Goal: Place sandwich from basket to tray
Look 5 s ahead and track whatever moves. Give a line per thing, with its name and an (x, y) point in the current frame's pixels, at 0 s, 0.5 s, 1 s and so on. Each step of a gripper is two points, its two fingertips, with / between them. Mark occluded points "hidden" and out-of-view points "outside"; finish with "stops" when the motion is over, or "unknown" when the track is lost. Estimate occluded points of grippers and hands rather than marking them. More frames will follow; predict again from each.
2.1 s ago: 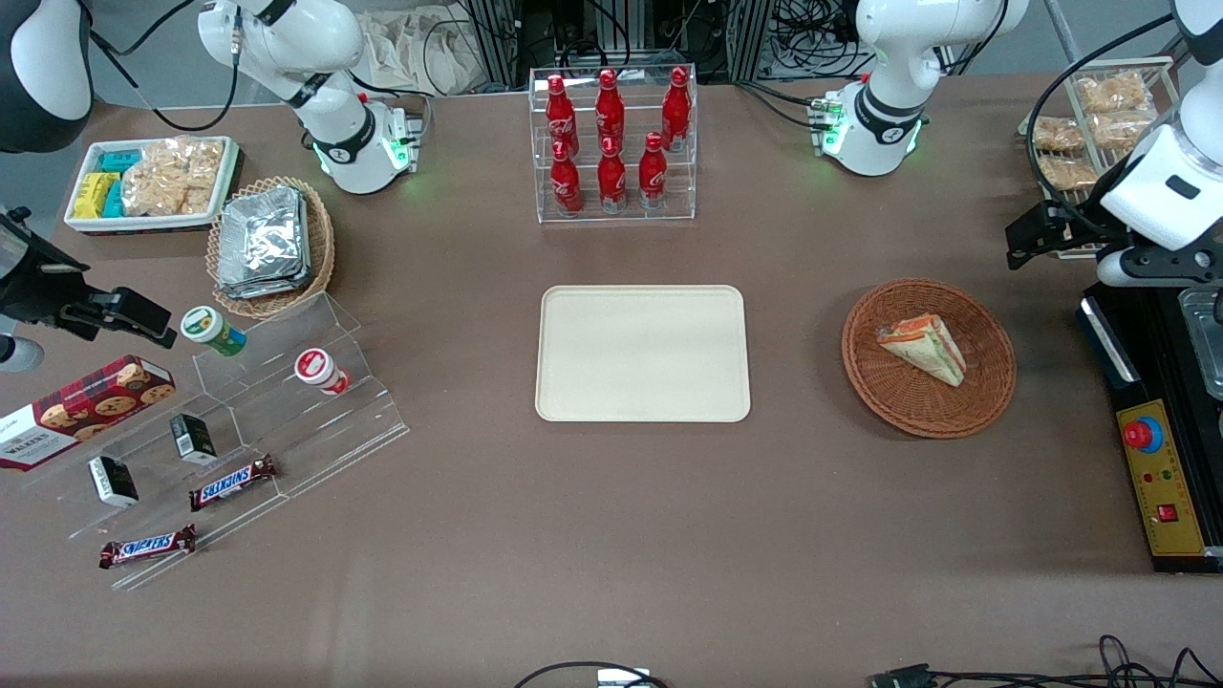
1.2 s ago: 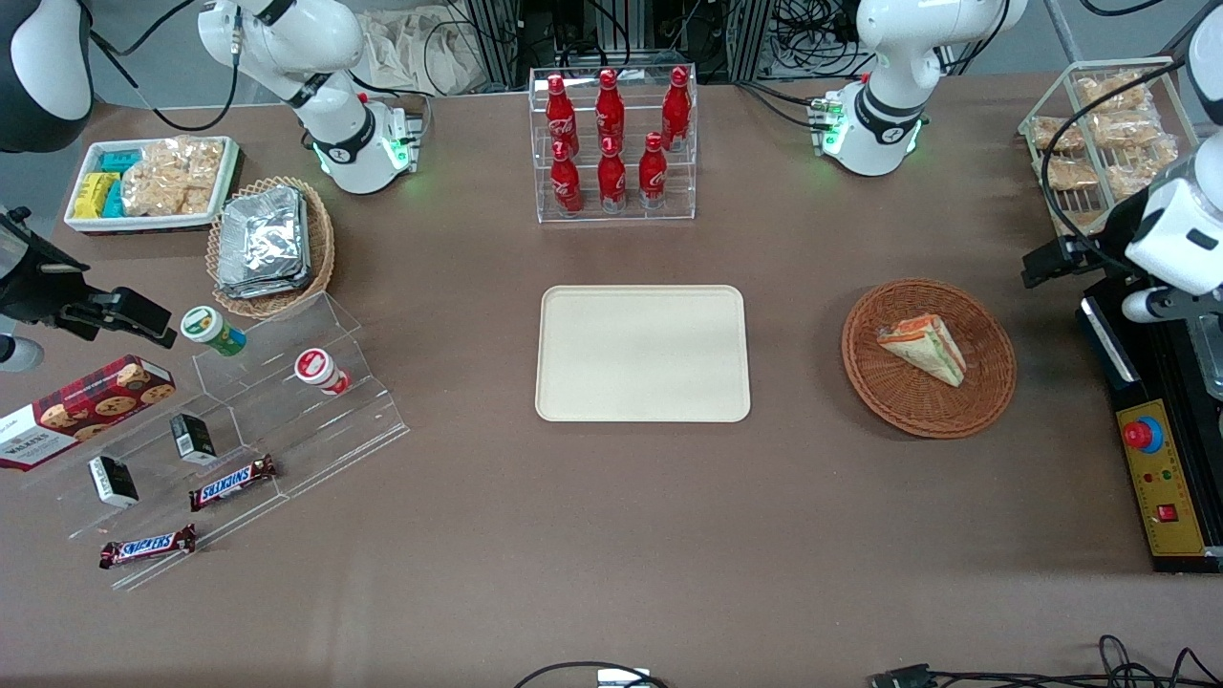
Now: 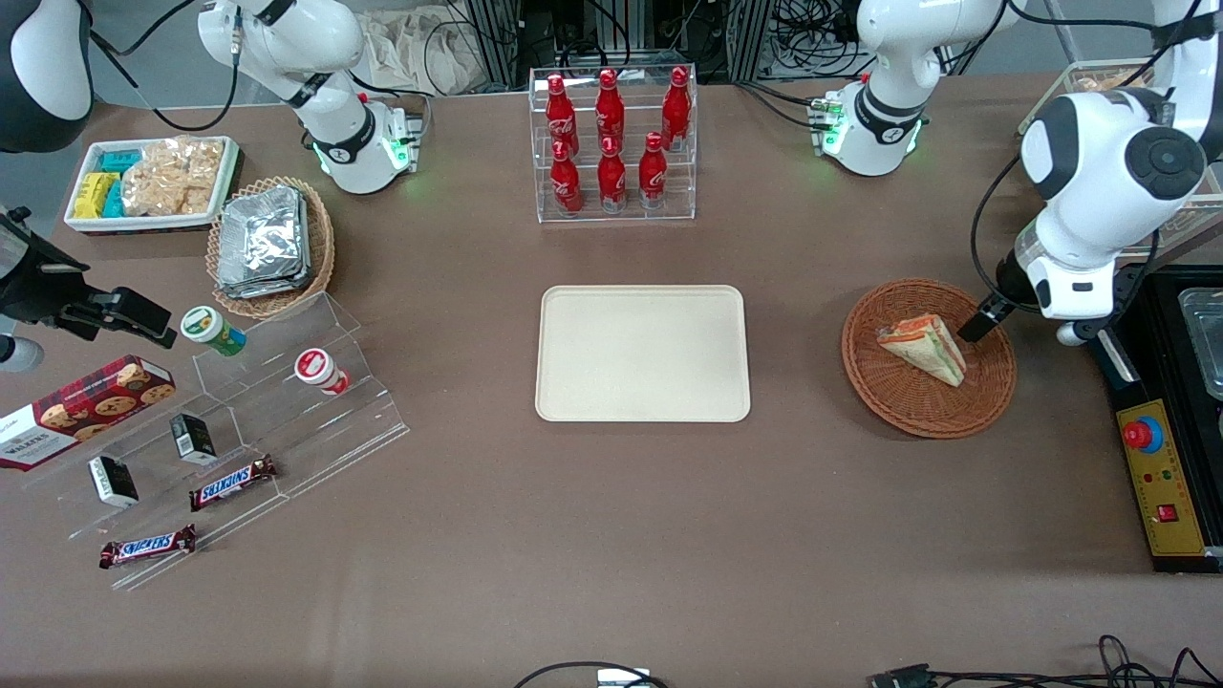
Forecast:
wrapped triangular sandwich: (925, 348) (925, 348) (925, 348) (925, 348) (927, 349) (940, 346) (963, 338) (972, 331) (946, 334) (891, 339) (827, 341)
gripper: (964, 336)/(998, 297) (934, 346)/(959, 306) (924, 352)/(946, 312) (915, 351)/(936, 312) (917, 346)/(928, 324) (931, 336)/(935, 329) (958, 319)/(967, 313) (970, 306)/(983, 305) (950, 305)/(964, 306) (889, 305)/(902, 306) (826, 308)/(839, 309)

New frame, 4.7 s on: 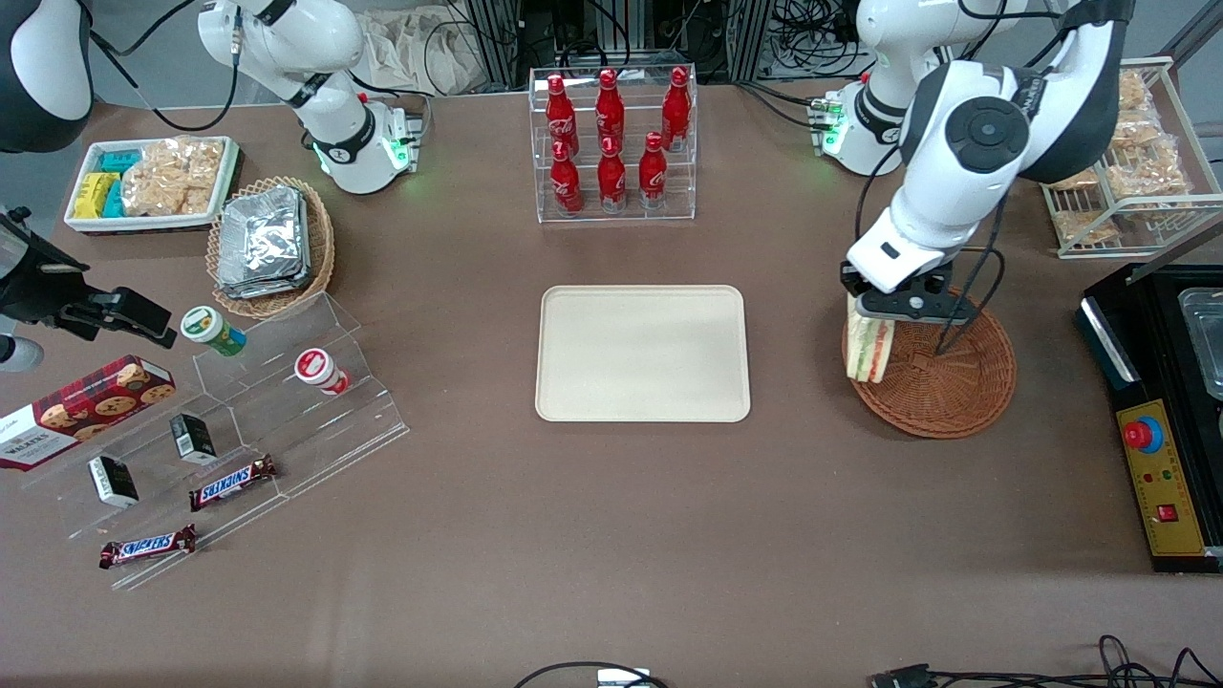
wrapped triangular sandwich: (868, 340) (804, 342) (759, 339) (728, 343) (703, 348) stops
gripper: (868, 305)/(881, 306) (802, 306)/(816, 307) (757, 301)/(770, 301) (714, 300)/(727, 301) (699, 314)/(711, 314) (695, 322)/(707, 323) (700, 332)/(713, 332) (690, 334)/(718, 333) (679, 351)/(732, 347) (741, 400)/(796, 381) (817, 423)/(872, 392)

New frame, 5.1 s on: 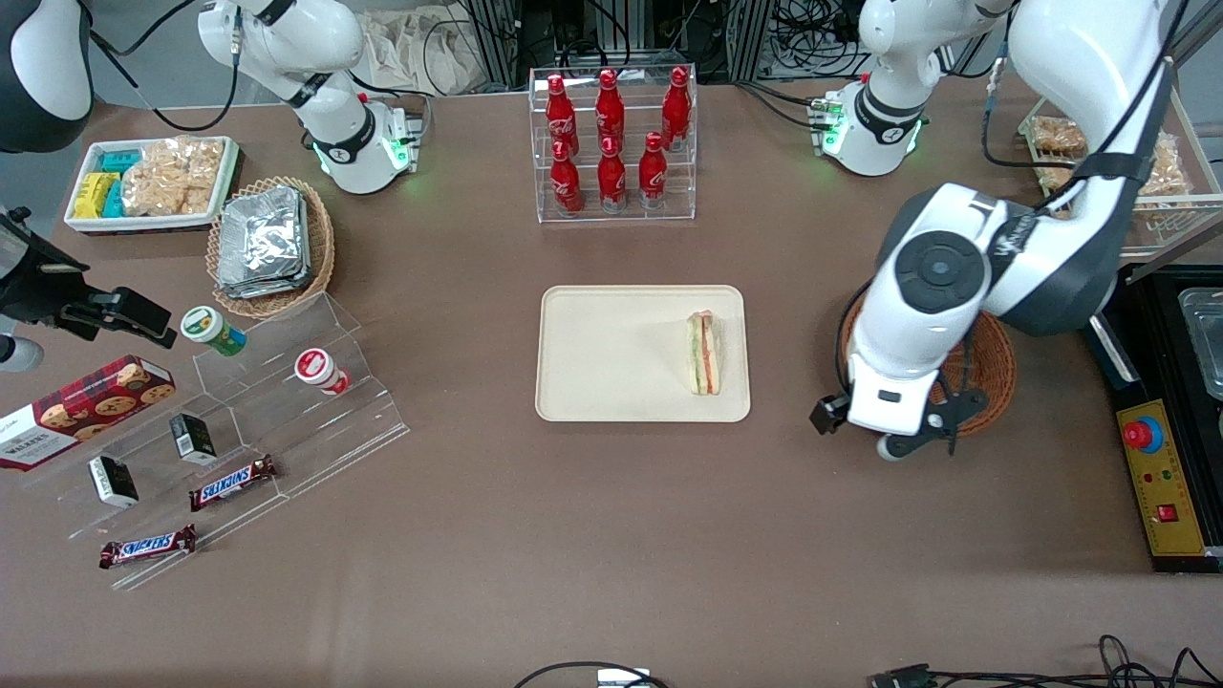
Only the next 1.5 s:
gripper: (832, 426)/(887, 394) (909, 415)/(970, 386) (994, 361)/(1064, 342) (1069, 273)/(1154, 266)

